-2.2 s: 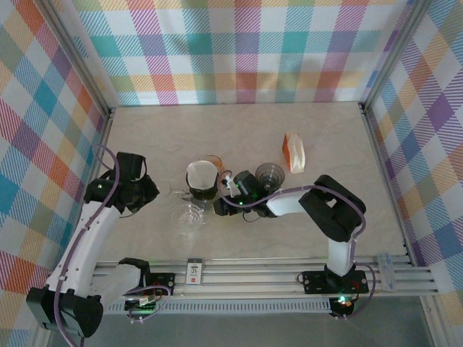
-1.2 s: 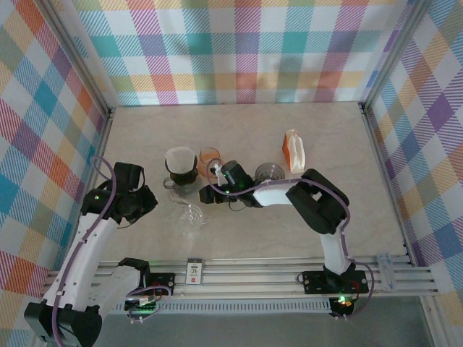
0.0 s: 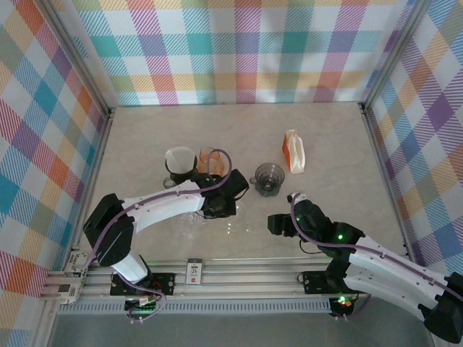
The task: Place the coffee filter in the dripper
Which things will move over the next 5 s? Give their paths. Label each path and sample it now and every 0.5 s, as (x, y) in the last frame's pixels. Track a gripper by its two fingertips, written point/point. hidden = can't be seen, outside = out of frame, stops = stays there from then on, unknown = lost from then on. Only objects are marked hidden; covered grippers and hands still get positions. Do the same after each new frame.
smoky gray dripper: (268, 179) (268, 179) (268, 179) (268, 179) (264, 183) (248, 188) (233, 203) stops
robot's left gripper: (222, 212)/(223, 211) (221, 213)/(225, 213) (217, 207)/(234, 205) (196, 200)/(218, 197) (179, 199)/(202, 196) (171, 201)/(195, 197) (167, 203)/(191, 199) (166, 204)/(191, 200) (168, 204)/(195, 200) stops
robot's right gripper: (270, 219)/(287, 217) (270, 221)/(288, 219) (273, 198)/(292, 201) (275, 180)/(285, 184) (277, 180)/(279, 181) (256, 184)/(258, 184) (243, 197)/(244, 197) (236, 199)/(250, 197) (258, 171)/(276, 171) (285, 158)/(294, 159) (288, 148)/(294, 149)

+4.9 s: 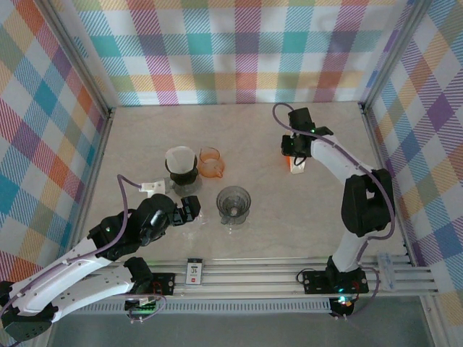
white paper coffee filter: (294, 152) (294, 152) (294, 152) (294, 152) (292, 157) (263, 180) (248, 195) (241, 197) (235, 198) stops
robot's left gripper: (169, 205)/(195, 200) (169, 205)/(195, 200) (169, 205)/(195, 200) (169, 205)/(195, 200) (169, 205)/(195, 200) (170, 206)/(197, 201) (170, 205)/(197, 201) (170, 205)/(197, 201) (171, 206)/(198, 202) (173, 205)/(199, 201) (197, 197)/(217, 196)
robot's right gripper: (287, 149)/(293, 149) (288, 147)/(293, 148) (290, 146)/(292, 146) (290, 146)/(290, 146) (290, 152)/(291, 152) (268, 178)/(269, 178) (247, 194)/(247, 193) (234, 193)/(235, 193) (228, 202)/(229, 202) (221, 202)/(234, 195) (245, 193)/(262, 187)

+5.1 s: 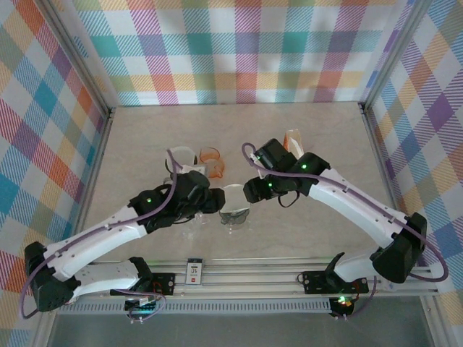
robot's right gripper: (248, 194)/(263, 189) (249, 197)/(260, 193) (243, 198)/(261, 191) (239, 212)/(256, 204) (236, 205)/(256, 197) (231, 204)/(250, 195) (231, 206)/(250, 197) (231, 207)/(251, 198) (231, 207)/(250, 198) (231, 207)/(251, 198) (232, 202)/(252, 193)

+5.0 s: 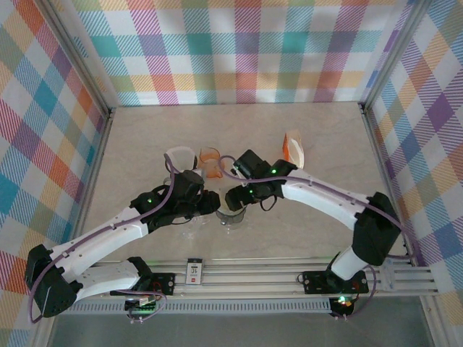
clear glass server: (232, 217) (232, 217) (232, 217) (232, 217) (232, 217) (231, 217) (226, 214) (216, 205) (212, 201) stops
smoky gray dripper: (231, 205) (231, 205) (231, 205) (231, 205) (231, 205) (229, 205) (224, 202) (212, 192) (208, 187) stops
white paper coffee filter: (229, 200) (229, 200) (229, 199) (229, 199) (229, 199) (228, 199) (222, 196) (210, 185) (206, 180) stops
robot's left gripper: (211, 202)/(217, 200) (210, 202)/(218, 201) (207, 202)/(219, 199) (198, 203)/(211, 200) (171, 223)/(184, 217) (168, 225)/(180, 218) (166, 227)/(179, 220) (165, 229)/(177, 221) (165, 230)/(177, 223) stops
robot's right gripper: (232, 203)/(252, 194) (241, 190)/(266, 181) (246, 191)/(272, 182) (254, 192)/(280, 185) (258, 225)/(273, 221) (244, 233)/(254, 230) (234, 227)/(244, 224) (222, 214)/(231, 211) (221, 211)/(233, 208) (237, 176)/(254, 176) (214, 152)/(229, 153)

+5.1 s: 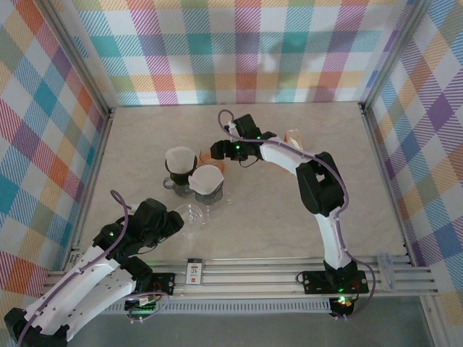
orange glass server: (211, 163) (219, 165) (227, 167) (242, 176) (256, 202) (252, 223) (246, 227) stops
clear ribbed dripper: (188, 220) (188, 220) (188, 220) (188, 220) (188, 220) (188, 220) (188, 220) (188, 220) (193, 225) (198, 230) (210, 229)
robot's left gripper: (162, 231)/(178, 221) (162, 232)/(178, 222) (162, 232)/(178, 222) (162, 233)/(178, 222) (162, 233)/(178, 222) (166, 229)/(181, 219) (169, 227)/(179, 220) (174, 224)/(177, 222) (173, 224)/(174, 223) (180, 228)/(181, 228) (194, 229)/(195, 228)
robot's right gripper: (212, 155)/(226, 155) (214, 158)/(221, 158) (229, 158)/(231, 158) (253, 168)/(254, 168) (268, 197)/(269, 196) (260, 214)/(262, 213) (247, 217)/(254, 212) (243, 215)/(255, 208) (253, 205)/(269, 199) (263, 208)/(275, 205) (255, 215)/(264, 212)

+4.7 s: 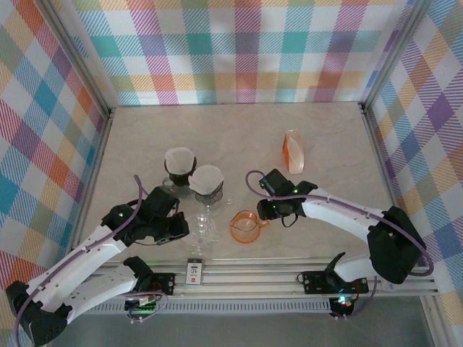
clear ribbed dripper: (200, 232) (216, 226) (233, 220) (239, 215) stops
robot's left gripper: (185, 232)/(186, 231) (199, 226)/(201, 226) (221, 214)/(222, 214) (226, 212)/(227, 211) (223, 212)/(227, 212) (212, 210)/(235, 206) (202, 186)/(228, 184) (174, 206)/(198, 201) (172, 208)/(195, 202) stops
robot's right gripper: (262, 212)/(272, 210) (253, 216)/(263, 212) (274, 202)/(287, 200) (279, 206)/(292, 204) (278, 206)/(294, 204) (276, 206)/(297, 203) (284, 172)/(301, 173) (286, 152)/(297, 153) (285, 148)/(293, 149) (288, 147)/(291, 147) (292, 146)/(292, 146)

